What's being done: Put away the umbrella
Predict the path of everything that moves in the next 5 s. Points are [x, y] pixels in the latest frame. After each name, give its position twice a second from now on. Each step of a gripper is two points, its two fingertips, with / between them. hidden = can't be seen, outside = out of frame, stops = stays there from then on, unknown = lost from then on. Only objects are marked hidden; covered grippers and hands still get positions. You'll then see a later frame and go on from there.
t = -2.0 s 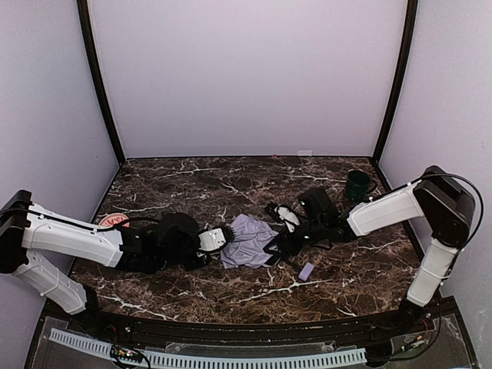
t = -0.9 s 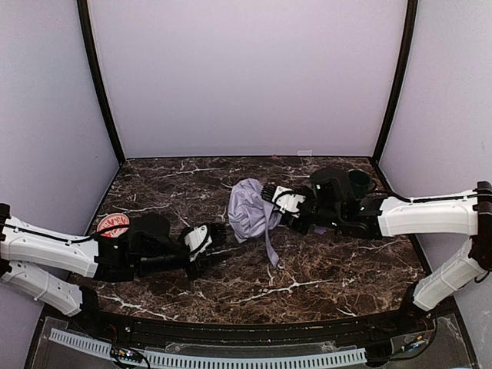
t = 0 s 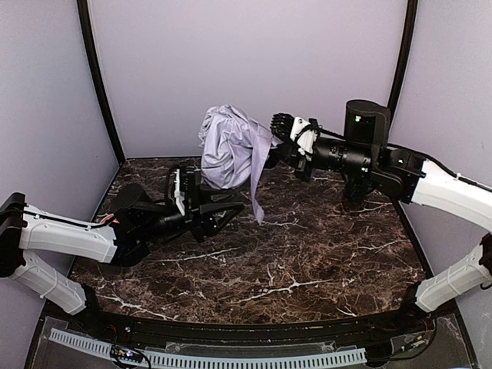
lavender folding umbrella: [238, 148] [234, 142] [234, 144] [236, 153] [247, 168] [251, 192] [245, 241] [238, 266] [237, 275] [234, 274] [231, 274]
left gripper: [238, 192]/[244, 206] [247, 190]/[254, 198] [251, 203]/[257, 211] [246, 213]/[245, 217] [224, 216]/[224, 220] [219, 214]/[219, 218] [237, 220]/[236, 225] [240, 239]/[239, 243] [244, 249]/[242, 254] [244, 218]/[240, 233] [217, 182]/[227, 200]
right gripper: [266, 160]/[270, 148] [268, 152]/[273, 140] [268, 152]/[272, 140] [266, 157]/[270, 147] [266, 165]/[272, 159] [272, 194]/[279, 185] [268, 239]/[267, 228] [258, 269]/[257, 259] [251, 285]/[252, 271] [244, 286]/[249, 269] [240, 284]/[247, 267]

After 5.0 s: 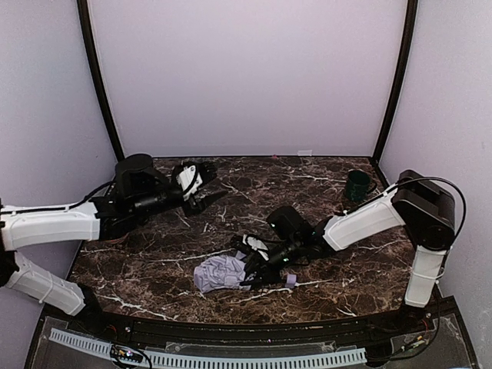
lavender folding umbrella: [231, 274] [232, 271] [235, 268] [241, 271] [243, 281] [244, 283] [245, 285] [248, 288] [255, 287] [265, 286] [266, 290]
left gripper: [216, 175]/[228, 192] [230, 257]/[226, 279] [240, 263]/[233, 285] [244, 266]/[234, 287] [244, 277]/[231, 299] [244, 278]/[231, 301] [247, 281]/[234, 303] [253, 283]/[240, 305] [263, 282]/[250, 302] [271, 277]/[258, 297] [270, 282]/[256, 300]
right gripper: [240, 284]/[247, 268] [242, 282]/[247, 265] [247, 277]/[249, 262] [259, 258]/[262, 248] [262, 244]/[268, 241] [260, 269]/[264, 269] [261, 262]/[264, 263] [257, 245]/[260, 246] [260, 233]/[263, 235] [274, 226]/[276, 229] [267, 220]/[276, 224]

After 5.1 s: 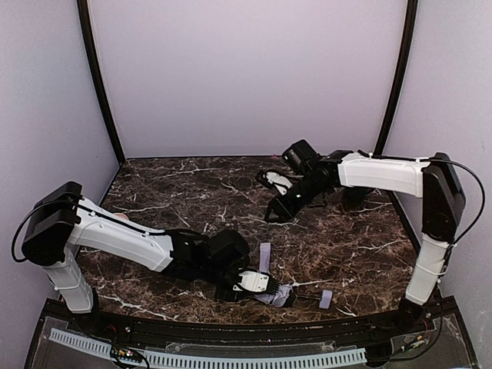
lavender folding umbrella: [266, 291] [266, 291] [266, 291] [265, 290] [265, 285] [268, 277] [261, 281] [260, 285] [257, 282] [254, 272] [253, 256]
left gripper: [269, 283]/[255, 301] [269, 283]/[255, 301] [269, 283]/[255, 301] [269, 282]/[255, 300] [268, 273]/[255, 293] [267, 261]/[258, 287] [259, 266]/[251, 290] [260, 272]/[251, 294] [257, 269]/[249, 291] [253, 258]/[247, 280] [246, 244]/[246, 265]
right gripper: [266, 219]/[276, 223] [263, 246]/[270, 249] [260, 255]/[266, 257] [261, 250]/[264, 253] [265, 241]/[268, 244] [267, 242]/[269, 246] [264, 262]/[266, 266] [252, 280]/[255, 283] [256, 284]/[259, 287] [259, 273]/[262, 276] [260, 263]/[263, 266]

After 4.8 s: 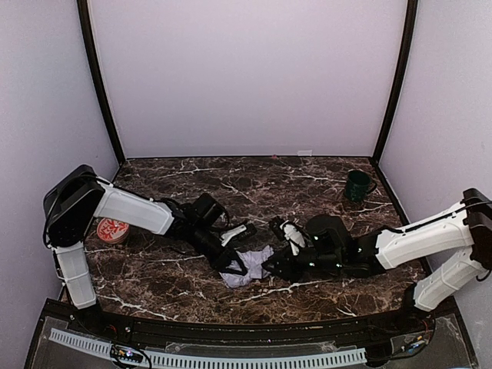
lavender folding umbrella: [252, 265] [253, 246] [252, 245] [254, 245] [257, 247] [258, 250] [258, 248] [258, 246] [252, 244] [260, 259] [261, 258]
left gripper: [250, 252]/[246, 274] [242, 236]/[245, 257] [241, 235]/[245, 256] [245, 235]/[248, 256] [249, 236]/[251, 256] [252, 239]/[252, 258] [250, 237]/[252, 256] [249, 235]/[252, 254] [248, 233]/[244, 252] [264, 254]/[252, 277] [236, 215]/[232, 246]
right gripper: [261, 264]/[264, 268] [259, 260]/[262, 263] [252, 254]/[255, 258] [247, 245]/[250, 249] [248, 247]/[250, 250] [256, 263]/[259, 266] [259, 261]/[263, 264] [268, 259]/[273, 263] [287, 236]/[294, 241] [285, 226]/[297, 233] [255, 236]/[272, 242]

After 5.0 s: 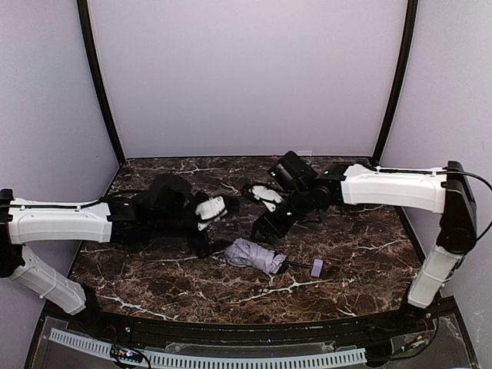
lavender folding umbrella: [261, 258] [260, 258] [259, 240] [271, 182] [310, 228] [310, 181] [298, 158] [268, 206] [254, 238] stops
left gripper: [234, 212]/[231, 244] [213, 220]/[216, 237] [200, 223]/[206, 234] [191, 215]/[199, 222] [198, 220]/[206, 227] [201, 217]/[210, 225] [204, 208]/[213, 216] [199, 208]/[208, 218] [195, 209]/[204, 219] [176, 191]/[182, 201] [141, 171]/[145, 187]
right gripper: [252, 237]/[270, 243] [241, 256]/[259, 252] [238, 241]/[256, 234] [256, 177]/[270, 169] [297, 227]/[315, 221] [297, 178]/[317, 175] [283, 155]/[301, 150] [255, 204]/[270, 193] [242, 231]/[255, 215] [305, 190]/[313, 182] [379, 179]/[383, 183]

